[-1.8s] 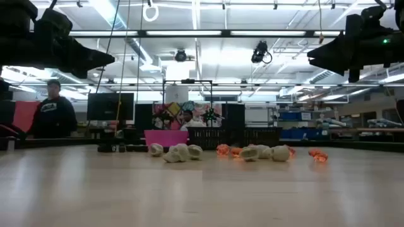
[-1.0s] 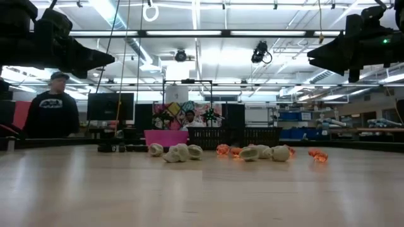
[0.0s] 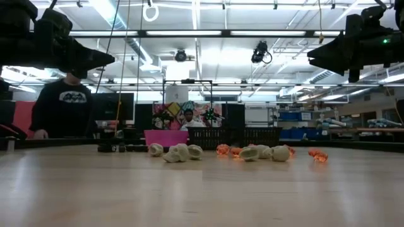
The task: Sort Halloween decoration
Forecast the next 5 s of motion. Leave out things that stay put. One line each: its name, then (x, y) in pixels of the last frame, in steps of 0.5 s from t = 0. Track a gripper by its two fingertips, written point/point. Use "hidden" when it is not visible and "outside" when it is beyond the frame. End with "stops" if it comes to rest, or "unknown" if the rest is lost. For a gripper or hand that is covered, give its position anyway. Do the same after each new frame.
robot's left gripper: (111, 59)/(111, 59) (111, 59)/(111, 59) (111, 51)/(111, 51) (111, 47)/(111, 46) (113, 21)/(113, 20) (132, 40)/(133, 38) (143, 56)/(144, 54) (151, 61)/(151, 59) (153, 81)/(155, 80) (154, 85)/(156, 85) (154, 84)/(156, 85)
robot's right gripper: (307, 55)/(310, 62) (307, 55)/(310, 62) (307, 52)/(310, 59) (308, 37)/(309, 45) (290, 54)/(290, 60) (277, 100)/(277, 102) (281, 130)/(277, 130) (275, 142)/(271, 142) (283, 145)/(278, 146) (283, 157)/(277, 157) (287, 156)/(283, 158)

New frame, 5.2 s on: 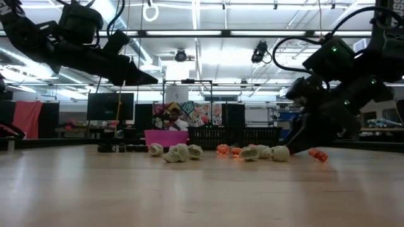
small orange pumpkin: (289, 151) hidden hidden (289, 151) hidden hidden (262, 134) (256, 128) (247, 120) hidden hidden
robot's right gripper: (286, 157)/(280, 156) (288, 159)/(279, 156) (293, 155)/(286, 155) (292, 155)/(289, 155) (285, 154)/(280, 154) (282, 152)/(279, 152) (271, 143)/(269, 143) (252, 126)/(253, 124) (244, 121)/(247, 120) (247, 135)/(251, 135) (246, 141)/(251, 141)

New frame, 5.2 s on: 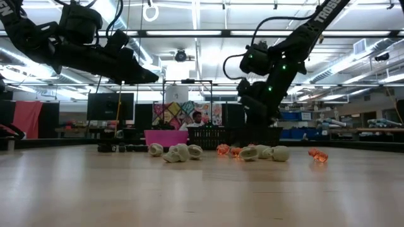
small orange pumpkin: (223, 150) (223, 150) (223, 150) (223, 150) (223, 150) (223, 150) (261, 150) (325, 150) (364, 149) stops
robot's right gripper: (245, 136)/(251, 136) (225, 103)/(228, 105) (213, 118)/(215, 119) (207, 133)/(210, 133) (217, 141)/(219, 141) (218, 143)/(220, 142) (218, 155)/(220, 153) (221, 155)/(222, 154) (224, 133)/(225, 133) (243, 115)/(246, 114) (249, 130)/(252, 130)

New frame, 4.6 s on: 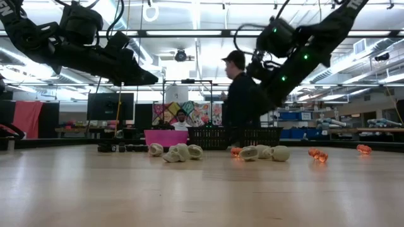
small orange pumpkin: (364, 149) (364, 149) (364, 149) (364, 149) (364, 149) (364, 149) (364, 149) (340, 143) (311, 139) (292, 147) (293, 148)
robot's right gripper: (245, 121)/(248, 120) (250, 131)/(253, 131) (249, 121)/(253, 121) (292, 113)/(297, 113) (336, 139)/(343, 138) (360, 145)/(366, 141) (366, 154)/(370, 152) (353, 151)/(356, 149) (308, 127)/(310, 126) (302, 132)/(304, 130) (293, 146)/(299, 143)

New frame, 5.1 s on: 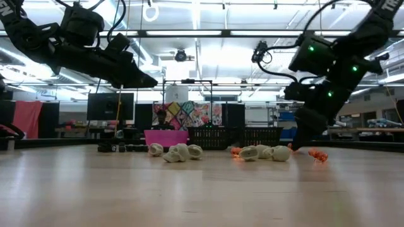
robot's right gripper: (293, 149)/(299, 145) (290, 147)/(296, 146) (290, 150)/(295, 148) (287, 154)/(291, 152) (286, 154)/(288, 154) (258, 133)/(257, 136) (240, 118)/(243, 117) (247, 124)/(251, 123) (246, 124)/(252, 123) (244, 109)/(245, 111) (254, 139)/(255, 140)

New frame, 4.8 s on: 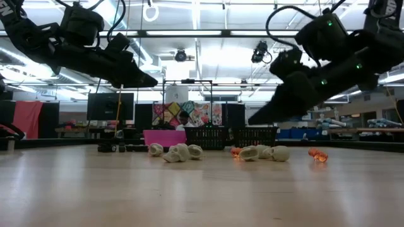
robot's right gripper: (250, 122)/(250, 124) (260, 144)/(261, 143) (264, 142)/(265, 141) (263, 155)/(264, 154) (267, 154)/(268, 154) (257, 122)/(257, 123) (257, 114)/(261, 114) (253, 125)/(258, 125) (243, 110)/(245, 109) (253, 123)/(255, 123) (265, 135)/(270, 134)

